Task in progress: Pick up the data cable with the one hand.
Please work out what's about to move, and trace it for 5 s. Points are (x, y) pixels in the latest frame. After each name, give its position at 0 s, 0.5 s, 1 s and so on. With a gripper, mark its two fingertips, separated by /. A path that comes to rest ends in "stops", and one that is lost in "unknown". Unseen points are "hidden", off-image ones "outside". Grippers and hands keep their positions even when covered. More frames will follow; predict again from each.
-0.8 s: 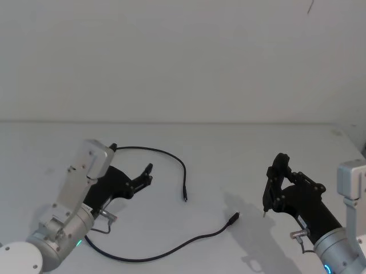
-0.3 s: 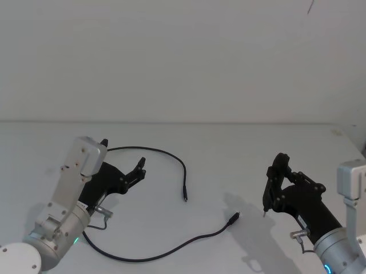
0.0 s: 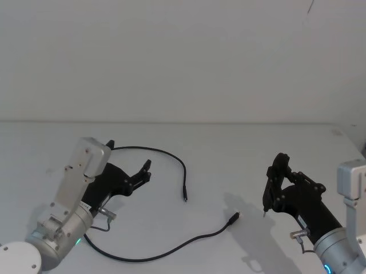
black data cable: (141, 205) (141, 205) (141, 205) (141, 205) (141, 205) (141, 205) (141, 204) (138, 203) (135, 201) (132, 200) (130, 200)
black test pen: (274, 182) (274, 182) (274, 182) (274, 182) (274, 182) (274, 181) (274, 180) (274, 180) (274, 181) (268, 173) (261, 163)
robot's left gripper: (114, 140)/(149, 160) (143, 149)/(176, 174) (182, 173)/(211, 203) (207, 206)/(229, 241) (201, 216)/(221, 251) (198, 222)/(216, 253) (200, 230)/(210, 246) (201, 234)/(203, 236) (193, 227)/(195, 229) (185, 228)/(186, 230) (182, 228)/(184, 230)
robot's right gripper: (271, 170)/(282, 167) (271, 170)/(282, 167) (271, 170)/(282, 167) (271, 170)/(282, 167) (271, 170)/(282, 167) (271, 170)/(282, 167) (271, 170)/(282, 167) (271, 170)/(282, 167) (271, 170)/(282, 167) (271, 167)/(282, 164) (260, 150)/(271, 148)

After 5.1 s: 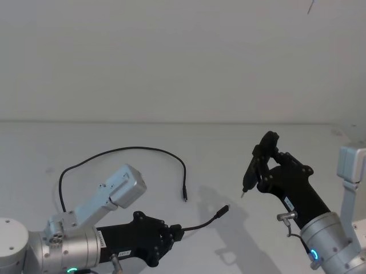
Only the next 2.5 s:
black test pen: (259, 161) (252, 163) (253, 167) (253, 168) (251, 170) (250, 171)
robot's right gripper: (258, 148)/(269, 146) (251, 150)/(262, 148) (253, 153)/(264, 152) (253, 154)/(263, 154) (254, 155)/(264, 155) (252, 158)/(262, 157)

